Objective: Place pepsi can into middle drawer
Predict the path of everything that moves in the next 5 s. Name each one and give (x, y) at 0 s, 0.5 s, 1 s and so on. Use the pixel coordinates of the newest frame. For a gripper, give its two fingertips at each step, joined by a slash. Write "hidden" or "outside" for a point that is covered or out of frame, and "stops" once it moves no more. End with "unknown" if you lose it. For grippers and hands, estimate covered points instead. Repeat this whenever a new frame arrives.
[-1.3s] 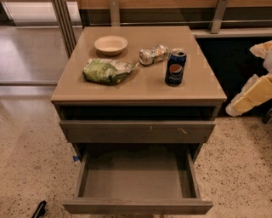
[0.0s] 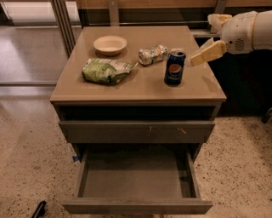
blue pepsi can: (175, 67) (175, 67) (175, 67) (175, 67) (175, 67) (175, 67) (175, 67) (175, 67) (173, 68) (171, 69) (169, 70)
white gripper with yellow fingers: (188, 63)/(210, 18) (167, 60)/(184, 20) (157, 66)/(169, 29) (152, 72)/(162, 37) (152, 72)/(162, 37) (162, 66)/(175, 30) (166, 65)/(181, 32) (167, 70)/(182, 39) (163, 75)/(176, 46) (159, 75)/(168, 55) (159, 71)/(165, 58)

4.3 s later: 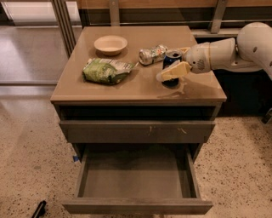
blue pepsi can: (172, 69) (169, 70) (169, 70) (175, 64) (181, 59) (188, 58) (196, 65) (186, 82) (181, 88) (178, 105) (173, 135)
white gripper with yellow fingers: (159, 77)/(170, 52) (159, 72)/(165, 57) (159, 70)/(164, 58) (165, 66)/(170, 52) (171, 61)/(176, 46) (177, 60)/(182, 44) (185, 68)/(190, 49) (174, 84)/(183, 67) (169, 89)/(180, 73) (166, 108)/(176, 92) (162, 137)/(171, 121)

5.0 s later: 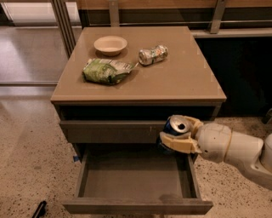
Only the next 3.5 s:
blue pepsi can: (173, 135) (169, 152) (168, 161) (165, 170) (162, 179) (159, 184) (156, 184) (156, 184)
white gripper with yellow fingers: (162, 137)/(171, 121) (158, 154)/(168, 140) (157, 162)/(167, 148) (155, 170)/(164, 158) (152, 179)/(161, 167) (150, 184)/(159, 173) (148, 184)/(157, 173) (148, 184)/(157, 173)

